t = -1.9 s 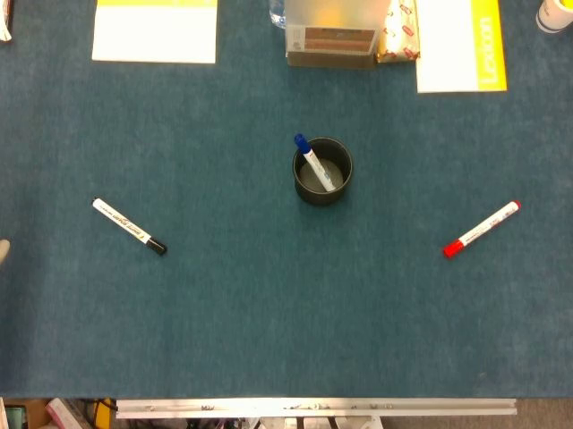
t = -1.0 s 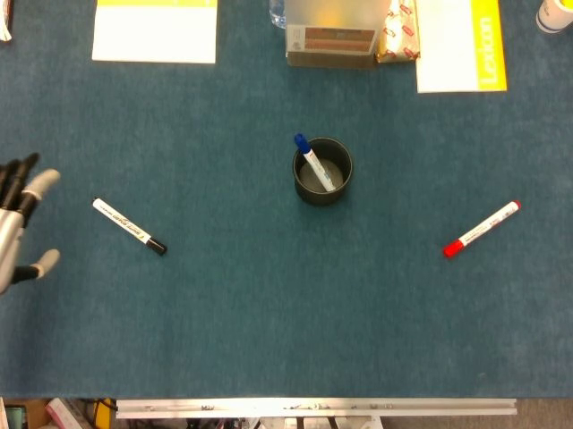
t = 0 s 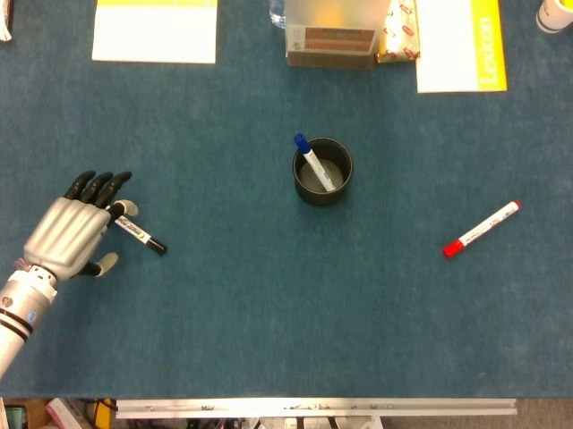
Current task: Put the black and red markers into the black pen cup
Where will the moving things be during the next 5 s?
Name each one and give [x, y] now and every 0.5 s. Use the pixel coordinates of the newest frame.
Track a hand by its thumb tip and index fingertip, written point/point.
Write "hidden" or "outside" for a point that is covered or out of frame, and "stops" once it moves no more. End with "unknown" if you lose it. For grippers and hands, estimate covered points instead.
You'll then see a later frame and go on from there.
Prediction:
left robot hand: [115, 256]/[135, 212] [124, 258]/[146, 222] [134, 257]/[153, 226] [141, 259]/[160, 231] [144, 257]/[160, 235] [146, 255]/[159, 236] [147, 253]/[158, 238] [148, 251]/[157, 239] [148, 252]/[155, 240] [153, 253]/[160, 241] [162, 243]/[167, 230]

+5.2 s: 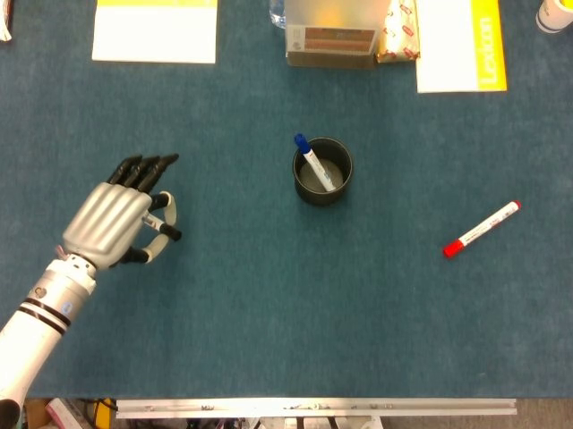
black-capped marker: [143, 217] [184, 189] [242, 169] [281, 161] [302, 162] [320, 168] [331, 171] [333, 176] stops
left robot hand: [166, 237]/[170, 223] [201, 204]/[205, 189] [254, 177]/[257, 160] [290, 164]/[293, 147] [310, 163]/[313, 147] [329, 169]/[331, 153] [334, 176]/[335, 140] [322, 192]/[320, 105] [252, 189]/[266, 106] [87, 219]/[98, 155] [21, 233]/[26, 179]
right robot hand: outside outside outside outside outside outside outside outside outside [569, 273]/[563, 206] [513, 275]/[482, 218]

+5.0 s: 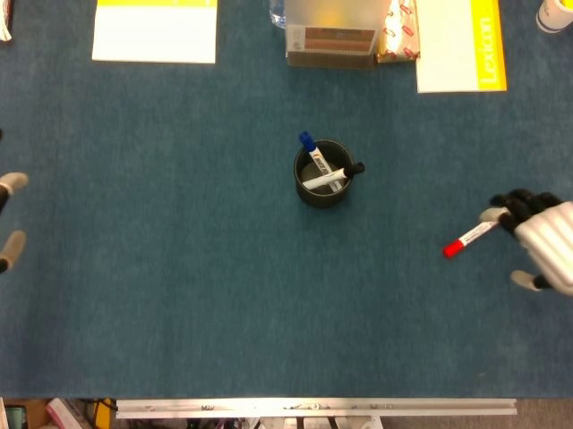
red-capped marker: [482, 229] [482, 229] [482, 229] [482, 229] [482, 228] [482, 228] [486, 231] [486, 231] [487, 235] [477, 238] [430, 248]
right robot hand: [513, 275]/[482, 218] [481, 271]/[452, 231] [476, 258]/[453, 233] [475, 258]/[453, 235] [472, 259]/[450, 238] [469, 259]/[449, 242] [466, 257]/[451, 244] [466, 258]/[452, 246] [467, 261]/[454, 248] [457, 265]/[446, 251] [412, 272]/[406, 260]

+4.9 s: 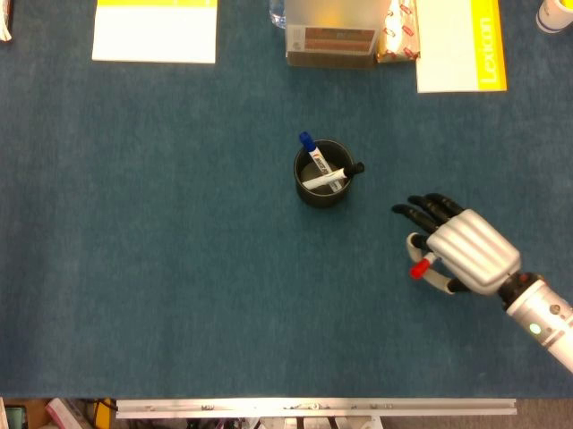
black-capped marker: [333, 176] [333, 176] [333, 176] [333, 176] [333, 176] [333, 176] [333, 176] [333, 176] [327, 186] stops
red-capped marker: [443, 248] [379, 248] [332, 238] [306, 224] [296, 211] [316, 188] [326, 181] [336, 179] [326, 179] stops
blue-capped marker: [321, 162] [321, 162] [321, 162] [321, 162] [321, 162] [321, 162] [321, 162] [321, 162] [312, 169] stops
right robot hand: [424, 273]/[417, 261] [367, 271]/[360, 258] [325, 261]/[319, 246] [302, 247]/[297, 231] [295, 235]/[288, 218] [312, 210]/[306, 193] [322, 201]/[316, 184] [332, 194]/[329, 177] [339, 207]/[333, 120] [384, 221]/[363, 127] [493, 229]/[443, 161]

